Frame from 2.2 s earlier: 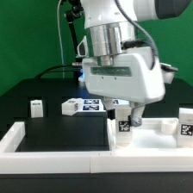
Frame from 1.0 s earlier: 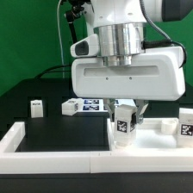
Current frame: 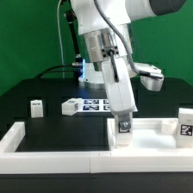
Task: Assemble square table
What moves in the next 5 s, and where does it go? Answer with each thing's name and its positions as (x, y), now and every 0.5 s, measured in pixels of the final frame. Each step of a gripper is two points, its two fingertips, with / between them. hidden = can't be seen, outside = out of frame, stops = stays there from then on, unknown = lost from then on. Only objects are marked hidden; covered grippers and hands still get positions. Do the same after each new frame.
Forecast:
gripper: (124, 122)/(125, 127) (115, 121)/(138, 127) (106, 123)/(142, 123) (116, 123)/(130, 124) (118, 123)/(127, 126) (123, 123)/(122, 128) (119, 121)/(141, 128) (111, 123)/(145, 126) (116, 124)/(140, 126) (119, 124)/(131, 127) (120, 124)/(121, 129)

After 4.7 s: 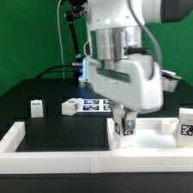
gripper: (120, 124)/(126, 128) (121, 123)/(123, 130) (116, 121)/(141, 128) (107, 125)/(144, 126) (116, 125)/(132, 127) (117, 125)/(126, 128) (120, 123)/(119, 128) (122, 121)/(132, 132) (114, 122)/(142, 130) (106, 125)/(141, 128) (116, 126)/(130, 128)

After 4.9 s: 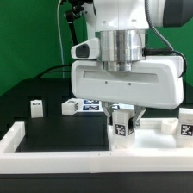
gripper: (116, 126)/(131, 128) (119, 125)/(128, 129) (125, 125)/(124, 131) (126, 125)/(122, 131) (134, 117)/(126, 129) (147, 101)/(141, 110) (147, 102)/(141, 111) (154, 108)/(151, 114) (147, 109)/(148, 115) (137, 114)/(143, 121) (141, 115)/(148, 122)

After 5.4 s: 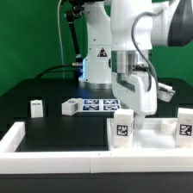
white table leg: (123, 129) (123, 129) (124, 129) (124, 129) (123, 127) (127, 124) (128, 121) (128, 118) (145, 113) (146, 108) (144, 105)
white table leg: (185, 128) (185, 128) (185, 127) (185, 127) (180, 122) (167, 114) (153, 107) (139, 103) (130, 100) hidden hidden
white square tabletop: (148, 138) (148, 138) (148, 138) (148, 138) (142, 135) (130, 131) (117, 127) (109, 126) (114, 125) (111, 124) (112, 126)
gripper: (127, 120)/(137, 128) (129, 123)/(136, 129) (130, 125)/(131, 126) (130, 125)/(131, 126) (120, 123)/(121, 124) (95, 122)/(96, 122) (77, 122)/(79, 123) (71, 124)/(74, 124) (77, 130)/(80, 130) (98, 135)/(101, 135) (105, 137)/(107, 136)

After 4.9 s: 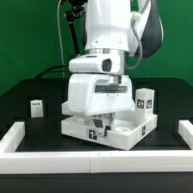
white table leg: (145, 105) (139, 106) hidden hidden hidden hidden hidden hidden (162, 104) stops
white table leg: hidden (95, 105) (99, 106) (118, 109) (118, 109) (115, 105) stops
white square tabletop: (110, 125) (121, 130) (128, 132) (149, 137) (150, 137) (145, 130) stops
gripper: (102, 136)/(103, 136) (135, 144)/(135, 144) (148, 145)/(147, 145) (171, 151)/(170, 151) (171, 152)/(170, 151) (171, 149)/(162, 144) (171, 149)/(161, 144) (171, 149)/(161, 144) (157, 107)/(150, 106) (154, 107)/(154, 106) (115, 83)/(128, 85)

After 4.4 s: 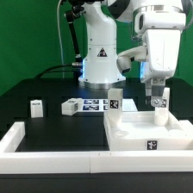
gripper: (156, 106)/(152, 106) (124, 87)/(135, 88) (104, 83)/(126, 85) (64, 81)/(93, 82) (54, 85)/(84, 85) (57, 94)/(84, 92) (61, 96)/(88, 93) (49, 99)/(73, 97) (55, 101)/(76, 101) (59, 103)/(80, 104) (63, 106)/(81, 107)

